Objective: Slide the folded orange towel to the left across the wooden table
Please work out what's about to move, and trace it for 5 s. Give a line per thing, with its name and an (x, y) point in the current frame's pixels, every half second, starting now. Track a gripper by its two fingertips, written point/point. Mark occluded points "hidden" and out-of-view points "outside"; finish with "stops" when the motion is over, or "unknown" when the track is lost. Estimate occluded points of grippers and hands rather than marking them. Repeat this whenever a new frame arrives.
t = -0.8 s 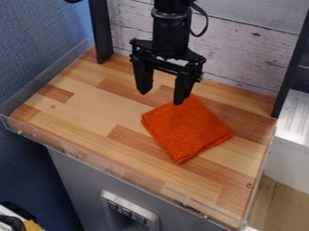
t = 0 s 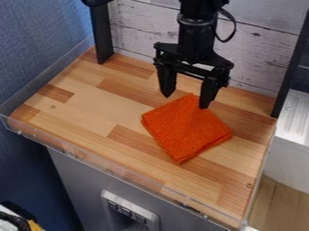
folded orange towel: (185, 127) (185, 127) (185, 127) (185, 127) (183, 126) (163, 122) (141, 117) (129, 117) (125, 115) stops
black robot gripper: (167, 97)/(203, 109) (184, 101)/(204, 109) (190, 122)/(196, 124) (191, 134)/(197, 135) (188, 140)/(193, 141) (167, 136)/(173, 137) (144, 131)/(150, 133) (130, 129)/(139, 132) (130, 113)/(153, 121) (143, 94)/(175, 104) (157, 80)/(190, 90)

